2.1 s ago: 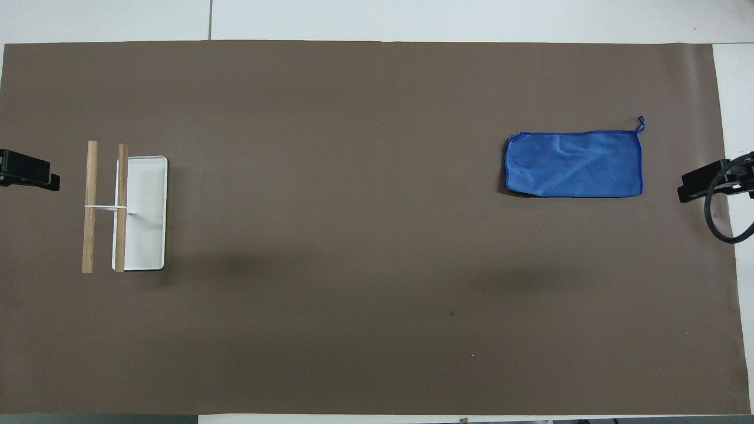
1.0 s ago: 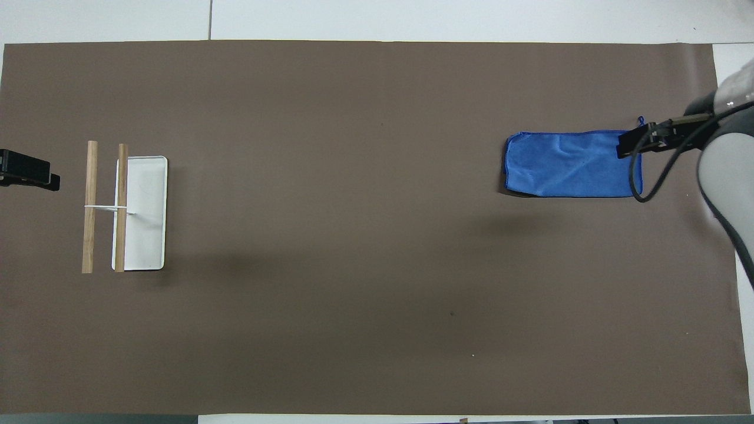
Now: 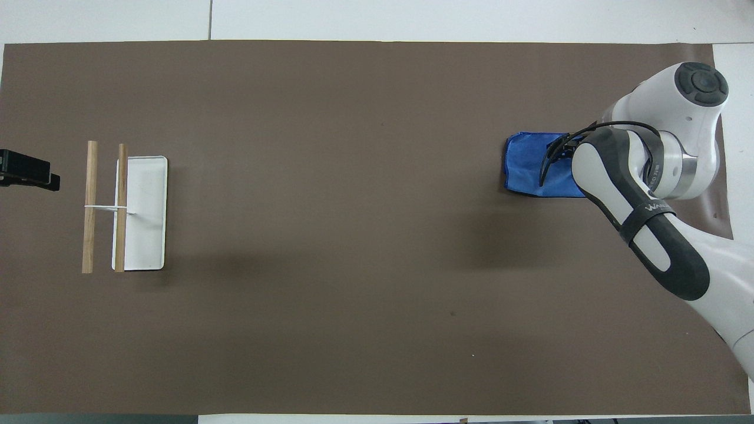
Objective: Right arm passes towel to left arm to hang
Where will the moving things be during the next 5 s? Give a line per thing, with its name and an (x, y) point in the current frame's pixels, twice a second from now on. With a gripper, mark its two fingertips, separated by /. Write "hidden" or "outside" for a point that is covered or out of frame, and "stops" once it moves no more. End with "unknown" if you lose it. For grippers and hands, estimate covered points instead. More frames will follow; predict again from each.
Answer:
blue towel: (574, 164) (574, 164) (569, 165) (557, 165) (484, 168) (385, 184) (280, 199) (252, 209) (251, 211) (252, 210) (246, 207)
robot's left gripper: (54, 182)/outside (54, 182)/outside (54, 182)/outside (54, 182)/outside (54, 182)/outside (57, 187)/outside (123, 183)/(69, 194) (198, 166)/(161, 199) (227, 169)/(204, 203) (239, 187)/(232, 198) (224, 188)/(224, 189)
robot's right gripper: (591, 158)/(551, 158) (584, 166)/(547, 167) (570, 168)/(561, 168) (560, 161)/(558, 161) (496, 154)/(494, 153) (399, 158)/(398, 156) (294, 175)/(293, 172) (257, 192)/(256, 190) (262, 192)/(261, 189) stops

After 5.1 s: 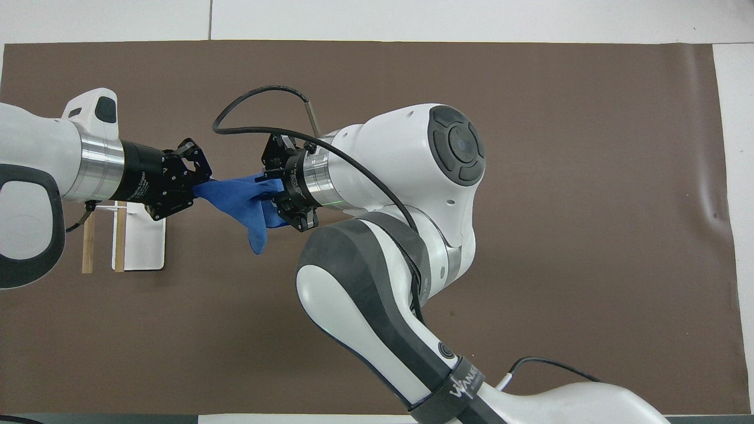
blue towel: (245, 206) (207, 192) (151, 176) (106, 179) (91, 189) (100, 190) (119, 190) stops
robot's left gripper: (222, 186)/(221, 187) (179, 157)/(178, 158) (114, 148)/(113, 149) (35, 163)/(34, 164) (7, 183)/(7, 184) (4, 192)/(4, 195) outside (35, 149)/(4, 188) (97, 144)/(43, 163) (68, 166)/(7, 166) (69, 188)/(8, 185)
robot's right gripper: (266, 194)/(262, 181) (374, 183)/(342, 141) (516, 162)/(470, 147) (663, 168)/(603, 165) (727, 195)/(658, 192) (716, 195)/(649, 192) (727, 196)/(660, 192) (728, 196)/(660, 192) (728, 196)/(660, 192) (744, 198)/(678, 190) (743, 198)/(676, 190)

